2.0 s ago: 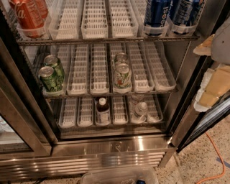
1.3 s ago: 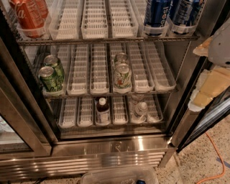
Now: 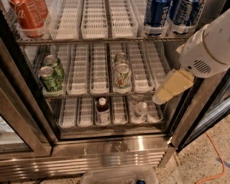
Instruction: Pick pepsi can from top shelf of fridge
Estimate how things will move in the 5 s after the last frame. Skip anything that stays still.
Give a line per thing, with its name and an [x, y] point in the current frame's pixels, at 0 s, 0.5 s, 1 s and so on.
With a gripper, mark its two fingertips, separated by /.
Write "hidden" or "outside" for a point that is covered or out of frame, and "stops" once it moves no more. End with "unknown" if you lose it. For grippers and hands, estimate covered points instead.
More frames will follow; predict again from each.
robot gripper with yellow fingers: [156, 101]/[178, 50] [149, 93]/[180, 55] [141, 80]/[178, 51] [136, 69]/[176, 45] [133, 67]/[174, 46] [125, 61]/[168, 45] [118, 50]/[161, 38] [115, 44]/[158, 34] [122, 41]/[165, 31] [122, 41]/[166, 31] [125, 41]/[168, 32]

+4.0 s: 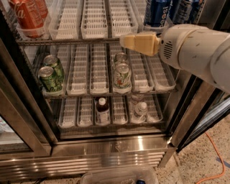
robot gripper with yellow fingers: [122, 41]/[165, 31] [122, 41]/[166, 31] [125, 41]/[168, 32] [129, 41]/[170, 32] [133, 41]/[172, 32] [137, 38]/[175, 29] [137, 32]/[172, 23] [134, 26]/[170, 19] [135, 22]/[170, 15] [137, 19]/[170, 13] [139, 16]/[169, 12]

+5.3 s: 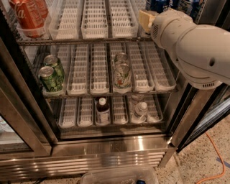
blue Pepsi can: [156, 15] [155, 15] [155, 14] [156, 9] [151, 4] [144, 1] [134, 1] [129, 5] [124, 8] [122, 10] [123, 12]
robot gripper with yellow fingers: [141, 15]/[167, 11] [141, 14]/[166, 11] [141, 14]/[166, 11] [142, 8]/[167, 6] [137, 4]/[163, 2] [130, 1]/[155, 0] [121, 1]/[147, 0] [115, 5]/[141, 2] [110, 7]/[137, 4] [107, 9]/[135, 5] [107, 12]/[135, 6]

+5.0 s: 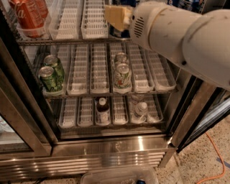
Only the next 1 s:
blue Pepsi can: [123, 12] [127, 20] [130, 28]
robot gripper with yellow fingers: [107, 12]/[135, 6] [110, 23]/[141, 16] [113, 33]/[144, 26]

